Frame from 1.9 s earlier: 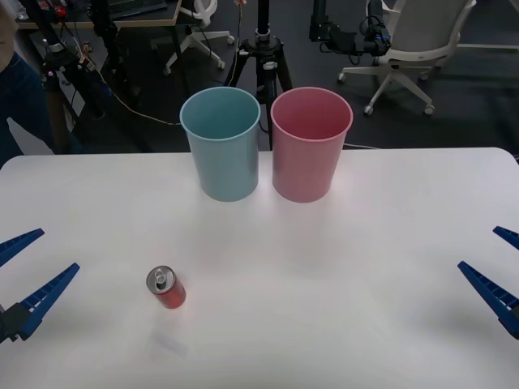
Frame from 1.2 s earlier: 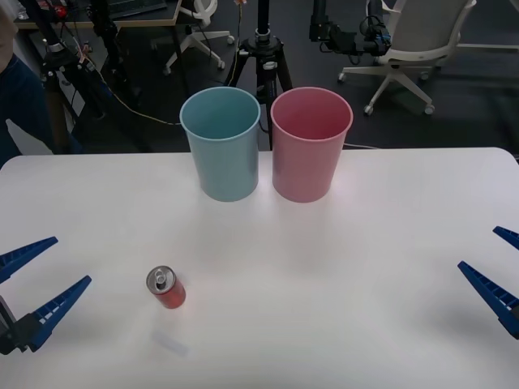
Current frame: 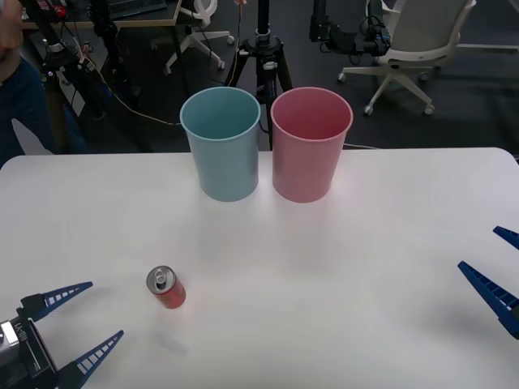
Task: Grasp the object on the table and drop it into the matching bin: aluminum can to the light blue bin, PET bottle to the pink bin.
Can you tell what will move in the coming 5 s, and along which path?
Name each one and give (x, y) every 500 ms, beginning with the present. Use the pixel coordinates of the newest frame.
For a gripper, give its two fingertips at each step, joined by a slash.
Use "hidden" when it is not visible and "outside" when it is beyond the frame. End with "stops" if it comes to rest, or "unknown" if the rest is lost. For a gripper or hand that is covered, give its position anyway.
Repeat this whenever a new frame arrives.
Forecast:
red aluminum can: (166, 287) (166, 287) (166, 287) (166, 287) (166, 286) (164, 282) (162, 279) (151, 262) (138, 242) (129, 208) (129, 173)
left gripper: (92, 284)/(122, 331) (119, 277)/(149, 322) (145, 273)/(175, 316) (158, 263)/(187, 305) (164, 254)/(193, 290) (170, 262)/(184, 278) (167, 263)/(179, 274) (156, 246)/(168, 257) (143, 227)/(156, 238) (134, 193)/(148, 204) (135, 158)/(149, 168)

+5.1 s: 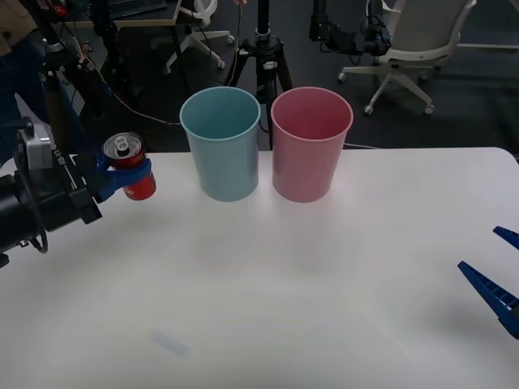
red aluminum can: (130, 166) (138, 119) (168, 80) (189, 73) (208, 70) (213, 74) hidden hidden hidden hidden hidden
left gripper: (136, 151)/(150, 160) (143, 102)/(158, 110) (174, 62)/(189, 71) (194, 55)/(208, 65) (211, 54)/(226, 64) (212, 53)/(234, 68) (209, 49)/(245, 70) (209, 50)/(247, 72) (190, 63)/(224, 90) (172, 75)/(201, 108) (135, 107)/(165, 147)

